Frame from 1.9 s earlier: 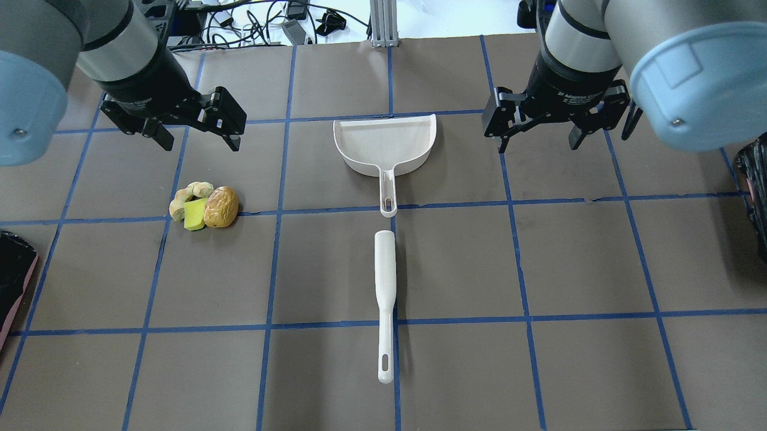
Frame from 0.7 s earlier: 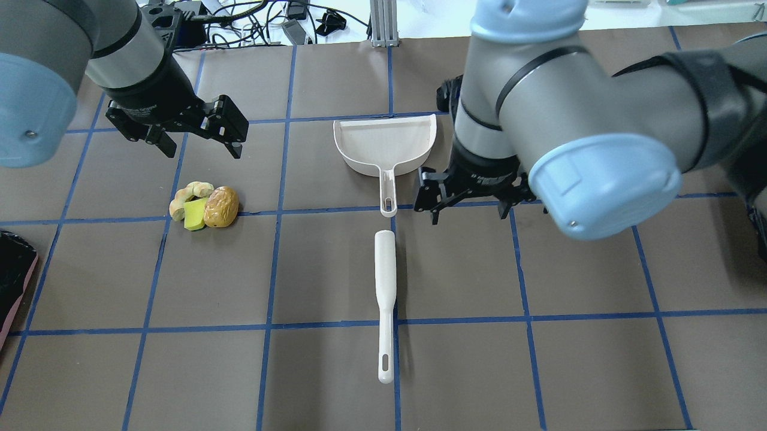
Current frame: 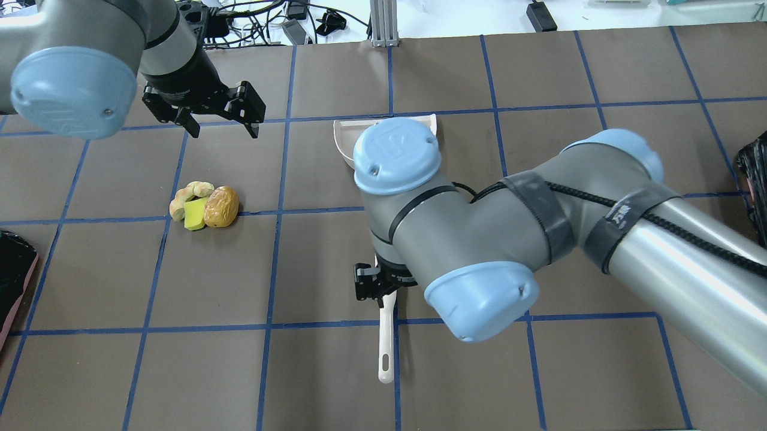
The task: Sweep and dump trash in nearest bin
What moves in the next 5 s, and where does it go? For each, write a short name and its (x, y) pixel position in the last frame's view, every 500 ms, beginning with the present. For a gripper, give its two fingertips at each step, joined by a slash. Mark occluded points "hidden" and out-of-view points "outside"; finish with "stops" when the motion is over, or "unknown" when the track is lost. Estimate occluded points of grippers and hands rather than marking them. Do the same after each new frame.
white dustpan: (386, 152) (386, 152) (386, 152) (386, 152) (386, 152) (386, 152) (386, 152) (398, 152) (390, 125) (333, 84) (222, 88)
robot's left gripper: (208, 130)/(261, 130) (264, 129)/(313, 130) (323, 145)/(369, 146) (354, 171)/(398, 174) (360, 190)/(402, 193) (367, 199)/(407, 200) (377, 206)/(405, 207) (386, 207)/(402, 207) (376, 184)/(393, 185) (299, 135)/(314, 138) (158, 132)/(171, 138)
robot's right gripper: (377, 313)/(432, 305) (361, 338)/(414, 326) (359, 349)/(410, 332) (362, 351)/(411, 337) (364, 353)/(412, 344) (382, 354)/(396, 351) (384, 351)/(399, 349) (393, 352)/(409, 350) (395, 351)/(411, 349) (394, 351)/(410, 349) (386, 340)/(402, 338)

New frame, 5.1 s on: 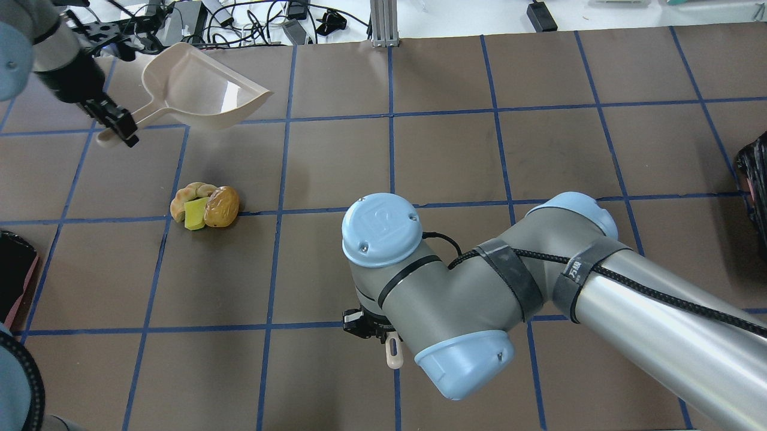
white dustpan: (194, 91) (157, 135) (119, 178) (104, 208) (111, 211) (116, 212) (116, 212) (116, 212) (116, 212) (119, 211) (135, 198)
white hand brush: (383, 289) (367, 276) (351, 264) (314, 253) (264, 239) (227, 246) (190, 240) (156, 235) (149, 236) (172, 244) (244, 212)
yellow sponge piece: (195, 214) (195, 214) (195, 214) (195, 214) hidden hidden hidden hidden hidden hidden (143, 203)
golden-brown bread roll: (221, 207) (221, 207) (221, 207) (221, 207) hidden (193, 202) hidden hidden hidden hidden (165, 187)
pale curved pastry: (188, 198) (188, 198) (188, 198) (188, 198) hidden (185, 196) hidden hidden hidden (114, 210) (132, 190)
robot's left gripper: (124, 138)/(136, 145) (9, 176)/(13, 188) outside (13, 197)/(8, 211) (26, 197)/(19, 210) (33, 198)/(26, 210) (34, 197)/(27, 210) (35, 197)/(27, 210) (35, 198)/(28, 210) (41, 198)/(34, 211) (62, 187)/(56, 200)
robot's right gripper: (384, 337)/(400, 336) (369, 326)/(385, 328) (338, 309)/(352, 316) (280, 288)/(291, 297) (224, 274)/(233, 283) (187, 278)/(196, 287) (159, 287)/(172, 292) (138, 281)/(153, 282) (149, 288)/(164, 286) (169, 294)/(184, 294) (242, 258)/(257, 259)

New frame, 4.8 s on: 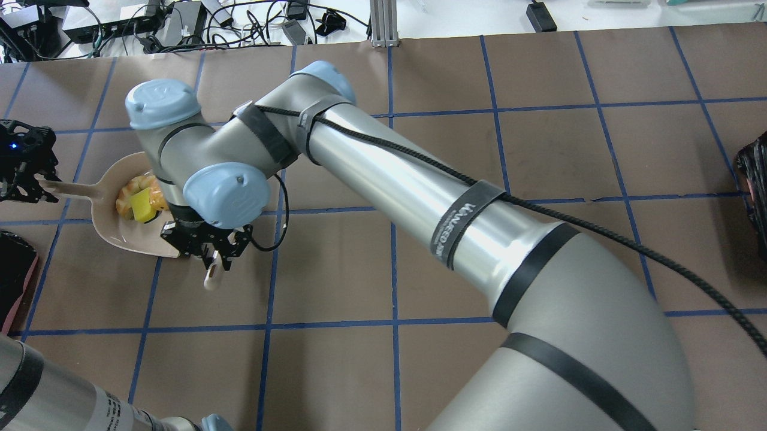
white dustpan: (134, 202) (136, 189) (34, 180) hidden hidden hidden hidden hidden hidden hidden hidden
white hand brush: (228, 213) (280, 209) (384, 251) (391, 269) (391, 276) (389, 277) (390, 278) (390, 281) stops
yellow sponge piece: (143, 206) (145, 195) (42, 188) hidden hidden hidden hidden hidden hidden hidden hidden
golden-brown bread roll: (164, 192) (167, 176) (67, 166) hidden hidden hidden hidden hidden hidden hidden hidden
pale curved pastry: (132, 193) (133, 183) (25, 175) hidden hidden hidden hidden hidden hidden hidden hidden
robot's left gripper: (58, 190)/(51, 203) (42, 177)/(37, 192) outside outside outside outside outside outside outside outside (23, 96)/(33, 110)
robot's right gripper: (212, 267)/(227, 268) (313, 268)/(328, 268) (383, 302)/(398, 301) (392, 322)/(407, 320) (391, 325)/(406, 324) (385, 327)/(399, 326) (386, 326)/(401, 325) (388, 329)/(403, 329) (388, 331)/(407, 330) (371, 320)/(422, 318) (367, 279)/(424, 277)

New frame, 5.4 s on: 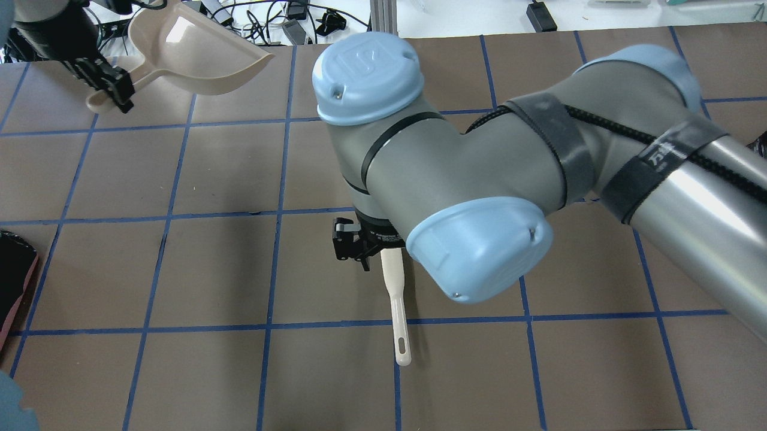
white dustpan: (188, 54) (273, 85) (353, 116) (365, 127) (376, 138) (387, 148) (390, 152) (391, 159) stops
robot's left gripper: (130, 107)/(146, 114) (238, 135)/(254, 138) (312, 162)/(329, 164) (349, 185)/(365, 186) (360, 196)/(377, 196) (363, 195)/(379, 195) (367, 199)/(383, 199) (373, 204)/(391, 203) (370, 203)/(407, 199) (326, 169)/(373, 167) (212, 124)/(261, 126)
robot's right gripper: (375, 258)/(440, 254) (457, 202)/(526, 193) (536, 177)/(605, 165) (545, 134)/(615, 123) (539, 120)/(610, 114) (535, 130)/(606, 130) (532, 136)/(602, 136) (533, 145)/(603, 142) stops

